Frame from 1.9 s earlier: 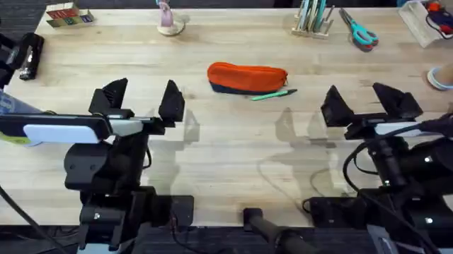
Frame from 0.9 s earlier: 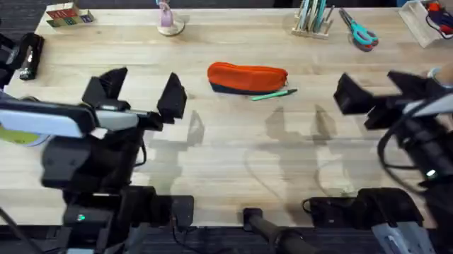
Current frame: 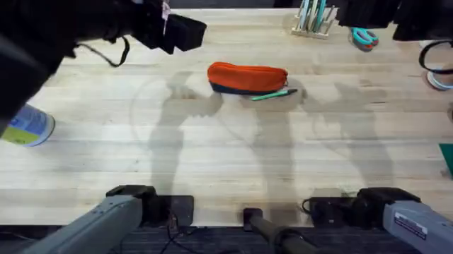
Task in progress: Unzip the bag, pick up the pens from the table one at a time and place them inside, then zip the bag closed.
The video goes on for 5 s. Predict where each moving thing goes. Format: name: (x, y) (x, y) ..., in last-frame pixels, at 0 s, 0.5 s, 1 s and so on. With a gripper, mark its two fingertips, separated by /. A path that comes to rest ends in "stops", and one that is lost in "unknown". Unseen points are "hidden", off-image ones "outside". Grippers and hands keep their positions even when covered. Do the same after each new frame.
robot's left gripper: (163, 2)/(199, 23) (192, 17)/(213, 48) (196, 16)/(215, 50) (194, 31)/(210, 65) (199, 44)/(209, 77) (204, 56)/(212, 84) (216, 53)/(222, 80) (220, 70)/(220, 71) stops
robot's right gripper: (342, 12)/(381, 13) (341, 13)/(380, 14) (341, 13)/(380, 14) (341, 13)/(380, 14) (341, 13)/(380, 14) (341, 13)/(380, 14) (341, 13)/(380, 14) (341, 13)/(380, 14) (341, 13)/(380, 14) (342, 16)/(383, 16) (319, 48)/(350, 51)

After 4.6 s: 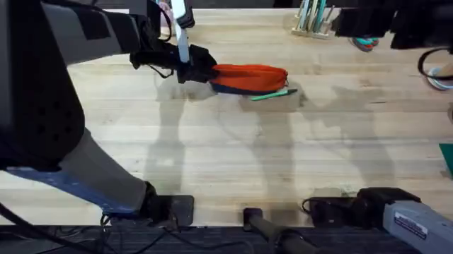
robot's right gripper: (337, 22)/(375, 22) (317, 51)/(348, 51) (319, 56)/(344, 20) (321, 59)/(342, 17) (352, 47)/(378, 7) (341, 69)/(355, 32) (322, 78)/(329, 44) (320, 79)/(326, 44) stops

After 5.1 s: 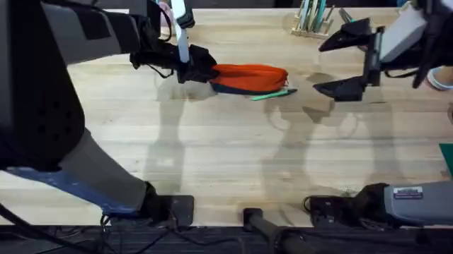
green pen: (274, 95) (274, 95) (274, 95) (274, 95) (274, 95) (274, 95) (274, 95) (274, 97) (274, 101) (275, 104) (275, 106)
robot's right gripper: (316, 83)/(321, 49) (295, 90)/(296, 61) (285, 91)/(285, 66) (286, 79)/(286, 79) (286, 77)/(286, 77) (291, 58)/(291, 58) (279, 61)/(279, 61) (247, 59)/(247, 59) (225, 67)/(225, 67) (224, 68)/(224, 67) (226, 86)/(216, 50)

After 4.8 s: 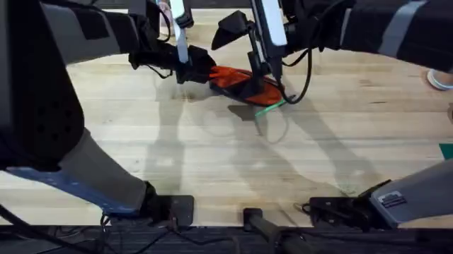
robot's left gripper: (219, 71)/(219, 71) (219, 71)/(219, 71) (219, 71)/(219, 71) (219, 71)/(219, 71) (216, 58)/(222, 84) (215, 58)/(222, 83) (201, 49)/(215, 80) (179, 46)/(200, 88) stops
robot's right gripper: (224, 87)/(214, 50) (229, 85)/(220, 49) (230, 59)/(232, 12) (243, 78)/(255, 44) (253, 82)/(267, 50) (253, 82)/(268, 49) (253, 82)/(268, 49) (253, 82)/(268, 49) (253, 82)/(268, 50) (263, 73)/(263, 73) (272, 78)/(272, 78)

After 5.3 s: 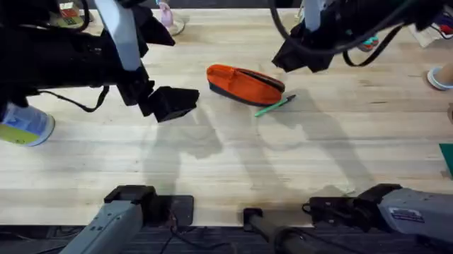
robot's right gripper: (274, 60)/(274, 60) (266, 74)/(266, 74) (257, 81)/(257, 81) (254, 89)/(257, 84) (249, 96)/(262, 76) (250, 97)/(263, 77) (254, 89)/(269, 67) (277, 46)/(309, 30) (276, 25)/(309, 48) (304, 24)/(328, 61) (313, 49)/(339, 77)

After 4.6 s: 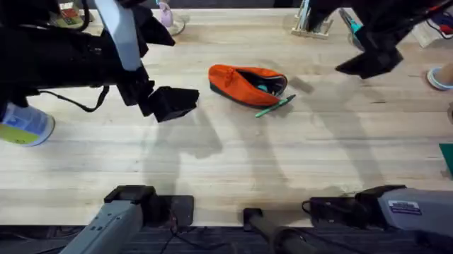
green pen: (275, 106) (275, 106) (275, 106) (275, 106) (275, 106) (276, 106) (277, 107) (280, 105) (292, 93) (300, 75) (301, 62)
robot's right gripper: (313, 29)/(337, 65) (309, 54)/(335, 80) (293, 68)/(318, 92) (286, 82)/(305, 105) (286, 93)/(303, 114) (289, 98)/(298, 109) (295, 103)/(296, 103) (297, 102)/(297, 103) (308, 82)/(308, 82) (319, 61)/(319, 61) (331, 47)/(331, 47)

